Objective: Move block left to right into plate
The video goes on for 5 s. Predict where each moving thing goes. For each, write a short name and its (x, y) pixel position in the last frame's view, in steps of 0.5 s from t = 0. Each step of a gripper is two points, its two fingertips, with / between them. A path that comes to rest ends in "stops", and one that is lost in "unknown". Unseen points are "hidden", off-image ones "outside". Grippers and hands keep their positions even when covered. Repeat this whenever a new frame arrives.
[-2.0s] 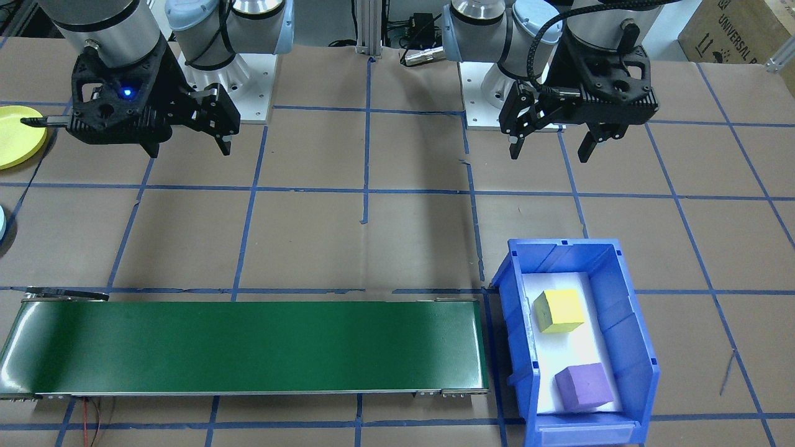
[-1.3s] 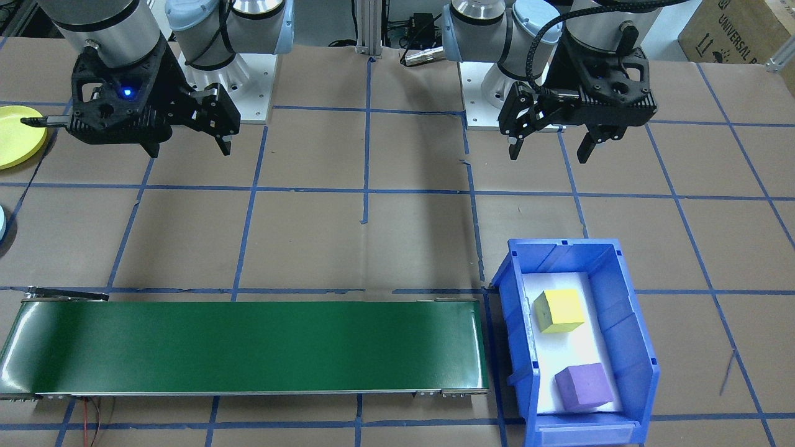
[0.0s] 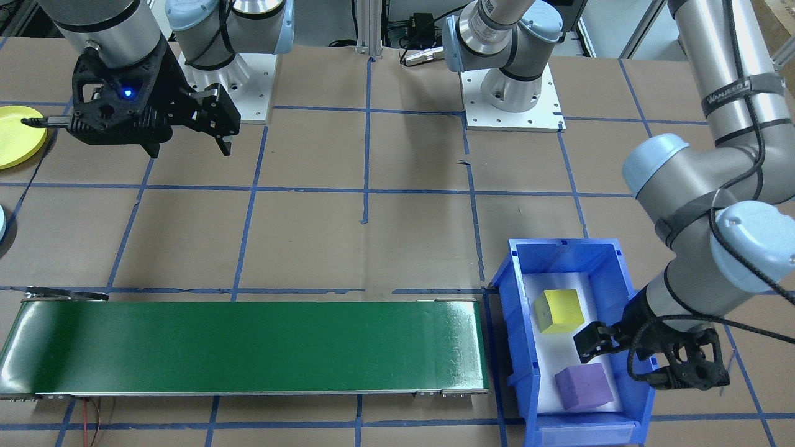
purple block: (584, 386) (584, 386) (584, 369) (584, 350) (564, 338) (511, 338) (458, 339) (415, 339) (396, 339) (377, 339) (357, 340)
robot's left gripper: (634, 361)/(581, 364) (615, 394)/(565, 398) (590, 401)/(567, 401) (603, 388)/(580, 388) (552, 335)/(527, 333) (468, 332)/(433, 328) (464, 340)/(410, 332) (499, 304)/(437, 299) (608, 300)/(545, 295) (607, 296)/(552, 291) (589, 308)/(540, 304)
robot's right gripper: (226, 150)/(159, 152) (225, 150)/(159, 152) (226, 150)/(159, 152) (226, 150)/(159, 153) (226, 150)/(159, 153) (226, 151)/(159, 153) (225, 151)/(159, 153) (224, 152)/(157, 154) (175, 161)/(109, 159) (110, 191)/(52, 189) (117, 260)/(68, 264)

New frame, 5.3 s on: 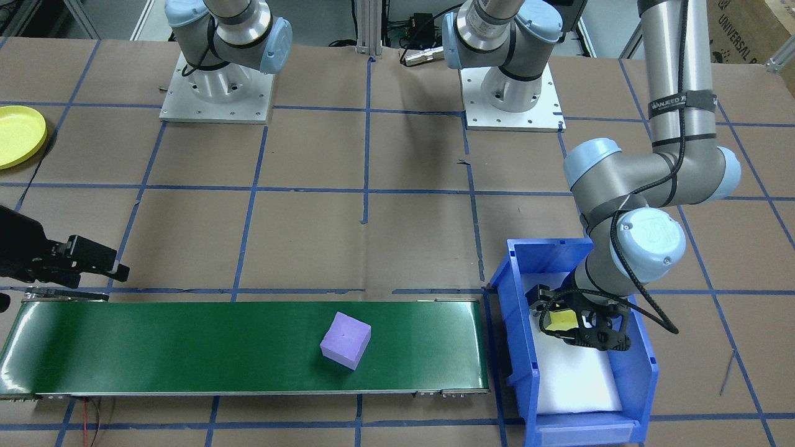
purple block: (345, 340) (321, 340) (301, 340) (282, 340) (263, 341) (243, 341) (221, 341) (199, 341) (176, 341) (156, 341) (137, 342)
yellow block: (559, 310) (560, 313) (574, 311) (558, 315) (510, 328) (463, 341) (433, 344) (411, 344) (390, 343) (372, 343) (352, 343)
robot's left gripper: (583, 320)/(537, 315) (571, 325)/(542, 322) (594, 319)/(562, 316) (559, 322)/(523, 316) (486, 345)/(447, 339) (487, 344)/(432, 336) (503, 284)/(439, 274) (522, 192)/(455, 182) (539, 157)/(475, 151) stops
robot's right gripper: (127, 280)/(81, 287) (128, 292)/(82, 300) (132, 293)/(88, 301) (137, 292)/(93, 300) (137, 293)/(94, 301) (137, 294)/(95, 301) (138, 295)/(96, 301) (137, 298)/(95, 303) (136, 309)/(98, 306) (135, 328)/(99, 321) (134, 342)/(99, 334)

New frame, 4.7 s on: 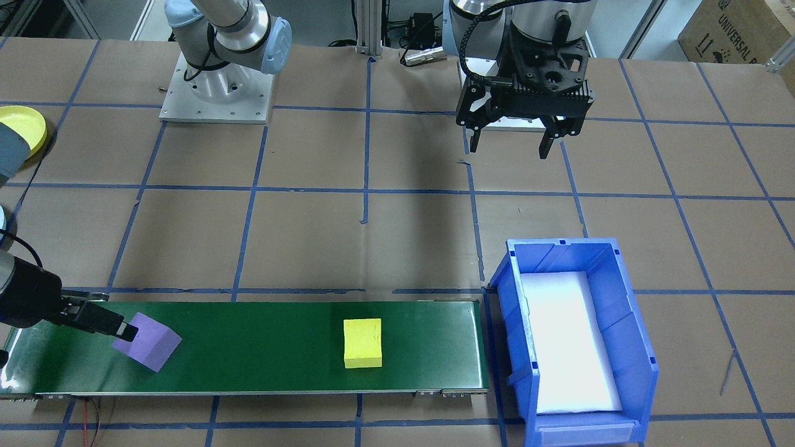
purple block: (147, 341) (129, 343) (111, 344) hidden hidden hidden hidden hidden hidden hidden hidden
yellow block: (363, 343) (342, 343) (320, 343) (299, 343) (279, 343) (258, 343) (243, 343) (228, 343) (202, 343) (177, 343) (155, 343)
robot's right gripper: (135, 335)/(99, 328) (134, 344)/(99, 336) (136, 349)/(104, 344) (112, 342)/(98, 341) (40, 315)/(21, 317) outside outside outside outside (9, 282)/outside (72, 316)/(25, 321)

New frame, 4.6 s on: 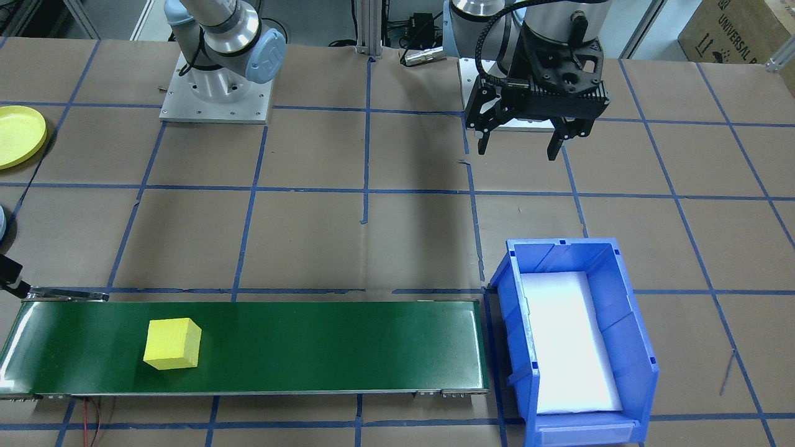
yellow block: (171, 343) (151, 343) (130, 343) (112, 343) (89, 335) (53, 314) (16, 293) hidden hidden hidden hidden
robot's right gripper: (23, 292)/outside (81, 321)/(35, 326) (92, 339)/(49, 342) (104, 337)/(62, 340) (107, 340)/(66, 342) (81, 345)/(73, 345) (17, 290)/(13, 290) outside outside outside outside

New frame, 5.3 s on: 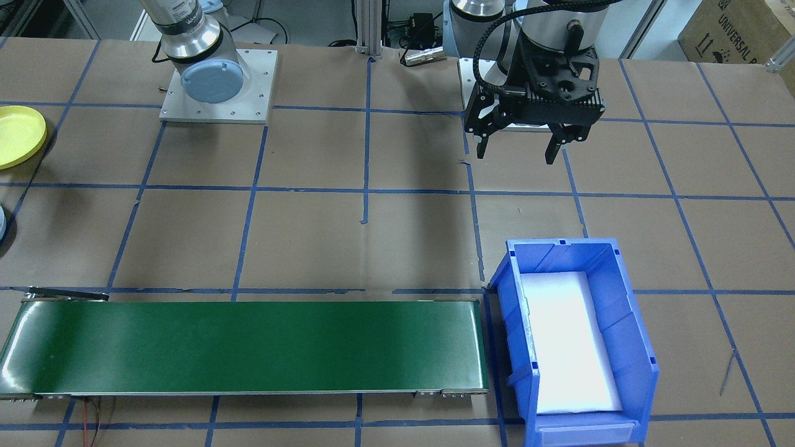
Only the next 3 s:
robot's right gripper: outside (6, 142)/outside (3, 135)/outside (3, 152)/outside (71, 197)/(13, 193) (187, 189)/(125, 186) (242, 169)/(178, 168)

